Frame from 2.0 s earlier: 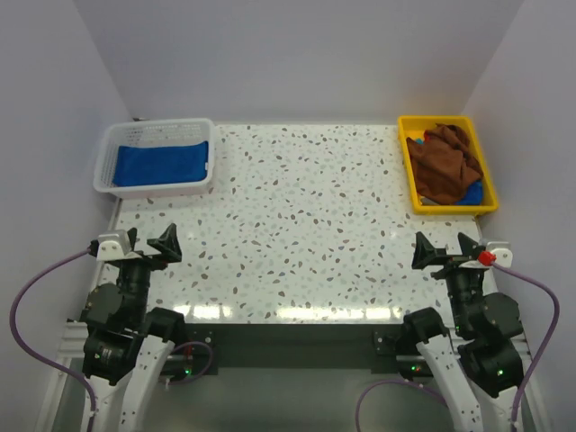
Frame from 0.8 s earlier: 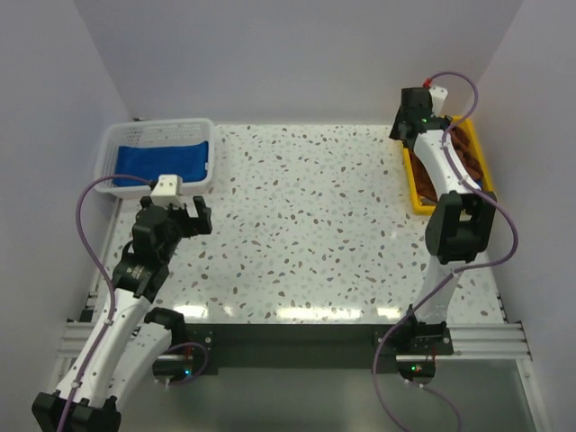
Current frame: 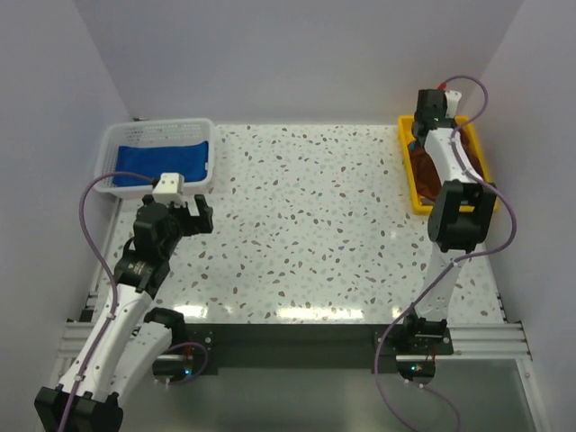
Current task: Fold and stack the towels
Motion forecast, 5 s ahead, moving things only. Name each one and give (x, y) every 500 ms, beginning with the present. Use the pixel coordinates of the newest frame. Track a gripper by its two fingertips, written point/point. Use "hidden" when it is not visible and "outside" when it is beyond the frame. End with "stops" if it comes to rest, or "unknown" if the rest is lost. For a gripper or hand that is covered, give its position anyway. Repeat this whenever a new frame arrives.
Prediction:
brown towel: (444, 165) (388, 196) (332, 228) (294, 249) (296, 245) (298, 242) (291, 250) (292, 255) (293, 254) stops
robot's left gripper: (179, 208)/(211, 208) (180, 206)/(212, 207) (183, 206)/(215, 208) (234, 208)/(260, 212) (304, 203)/(328, 212) (310, 223)/(312, 223) (277, 244)/(277, 244) (242, 261)/(264, 258) (276, 194)/(296, 200) (283, 202)/(297, 208) (287, 197)/(299, 202)
robot's right gripper: (436, 144)/(436, 144) (346, 139)/(346, 139) (260, 288)/(268, 280) (347, 198)/(363, 196) (347, 204)/(360, 204) (357, 205)/(357, 205) (359, 212)/(359, 212) (364, 224)/(364, 224) stops

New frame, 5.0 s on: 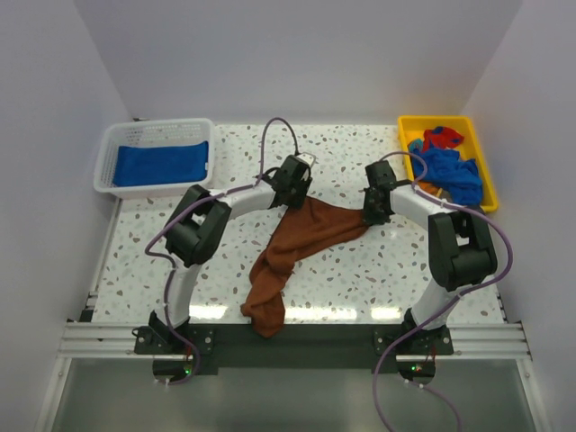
brown towel: (295, 249) (295, 249) (295, 248) (295, 247) (295, 247) (297, 233) (299, 216) (301, 199) (294, 108) (312, 137) (311, 164)
robot's left gripper: (288, 197)/(299, 202) (286, 197)/(298, 201) (278, 197)/(289, 201) (272, 198)/(284, 201) (267, 197)/(286, 202) (275, 194)/(290, 199) (283, 195)/(283, 195) (269, 162)/(269, 162) (238, 51)/(238, 51) (212, 87)/(212, 87) (215, 49)/(215, 49)
robot's right gripper: (367, 223)/(369, 223) (362, 215)/(373, 216) (352, 206)/(367, 207) (366, 211)/(369, 211) (364, 211)/(364, 211) (362, 211)/(362, 211) (362, 210)/(362, 210) (357, 151)/(357, 151) (383, 67)/(383, 67) (418, 94)/(418, 94) (427, 52)/(427, 52)

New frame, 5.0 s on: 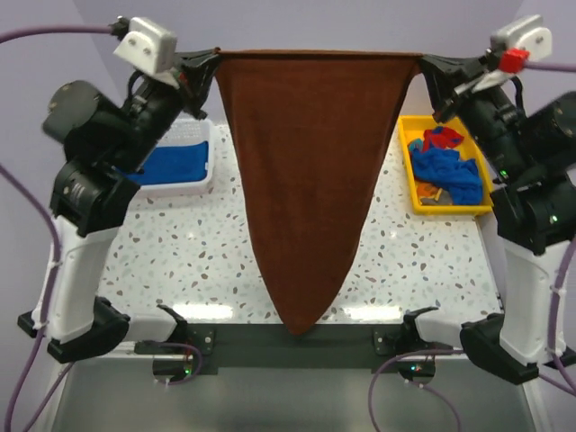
brown towel: (311, 165) (301, 175) (292, 114) (307, 127) (306, 160) (297, 175) (294, 175) (295, 191) (295, 196) (295, 203) (295, 206)
robot's left gripper: (215, 49)/(215, 49) (244, 56)/(244, 56) (223, 71)/(223, 71) (198, 62)/(198, 62) (221, 36)/(221, 36) (241, 78)/(241, 78) (237, 106)/(237, 106) (236, 141)/(236, 141) (239, 152)/(239, 152) (245, 186)/(245, 186) (250, 229)/(250, 229)
robot's right gripper: (427, 52)/(427, 52) (381, 59)/(381, 59) (390, 73)/(390, 73) (428, 67)/(428, 67) (407, 34)/(407, 34) (357, 72)/(357, 72) (344, 103)/(344, 103) (348, 138)/(348, 138) (352, 142)/(352, 142) (356, 169)/(356, 169) (353, 211)/(353, 211)

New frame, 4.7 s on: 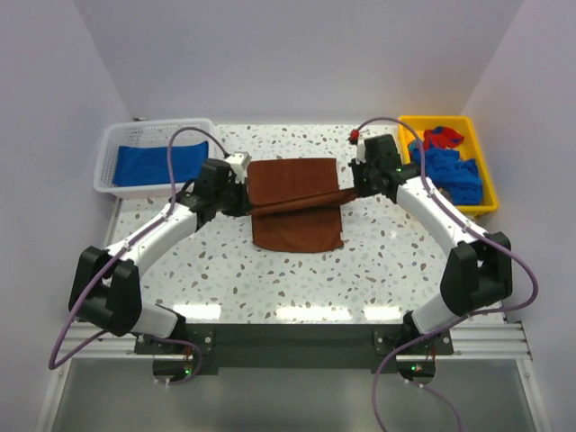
robot's left gripper: (250, 207)/(250, 207) (251, 236)/(251, 236) (250, 232)/(250, 232) (249, 212)/(249, 212) (249, 222)/(249, 222) (252, 249)/(254, 249) (238, 247)/(261, 250) (255, 233)/(273, 235) (259, 254)/(276, 257) (252, 262)/(270, 265) (263, 230)/(276, 231)
robot's right gripper: (357, 190)/(357, 190) (351, 219)/(351, 219) (350, 218)/(350, 218) (354, 201)/(354, 201) (357, 207)/(357, 207) (354, 234)/(354, 234) (350, 230)/(362, 230) (329, 219)/(335, 218) (334, 242)/(338, 241) (337, 254)/(342, 253) (332, 237)/(338, 237)

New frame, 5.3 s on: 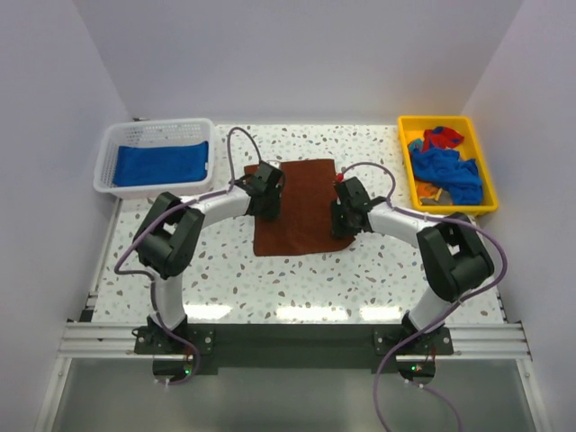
brown towel: (298, 207) (298, 207) (298, 207) (298, 207) (298, 207) (297, 206) (296, 199) (295, 188) (296, 199) (296, 205) (295, 207)
robot's left gripper: (263, 213)/(275, 214) (242, 226)/(266, 225) (239, 251)/(260, 246) (249, 250)/(261, 247) (255, 250)/(261, 249) (251, 250)/(251, 250) (243, 192)/(243, 192) (241, 116)/(241, 116) (248, 184)/(248, 184) (269, 225)/(269, 225) (260, 248)/(260, 248)
robot's right gripper: (332, 234)/(337, 233) (346, 220)/(357, 222) (349, 240)/(357, 243) (349, 239)/(349, 239) (348, 239)/(348, 239) (351, 239)/(351, 239) (352, 181)/(352, 181) (343, 118)/(343, 118) (347, 165)/(347, 165) (347, 209)/(347, 209) (345, 209)/(345, 209)

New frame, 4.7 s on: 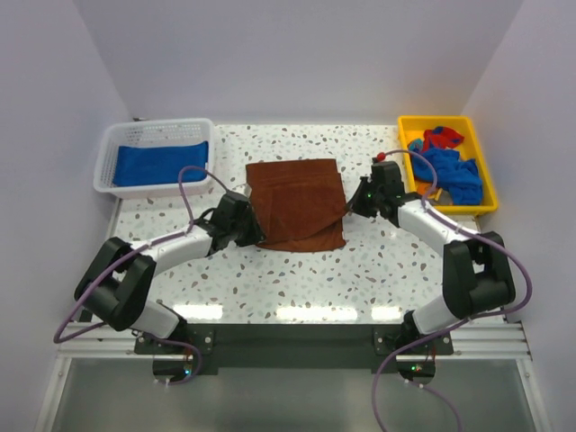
brown towel: (296, 205) (295, 206) (292, 202) (290, 199) (290, 202) (289, 208) (289, 198) (289, 182) (295, 193) (295, 198) (291, 212)
robot's left gripper: (265, 238)/(265, 238) (259, 248)/(259, 248) (247, 251)/(247, 251) (246, 169)/(246, 169) (238, 133)/(238, 133) (232, 174)/(233, 174) (234, 102)/(234, 102) (234, 99)/(235, 99) (238, 101)/(239, 101) (259, 179)/(274, 175) (258, 239)/(270, 237)
robot's right gripper: (346, 208)/(346, 208) (345, 213)/(345, 213) (347, 215)/(347, 215) (342, 158)/(342, 158) (340, 128)/(340, 128) (342, 173)/(342, 173) (334, 103)/(334, 103) (339, 99)/(339, 99) (342, 77)/(342, 77) (338, 146)/(338, 146) (343, 170)/(343, 170)

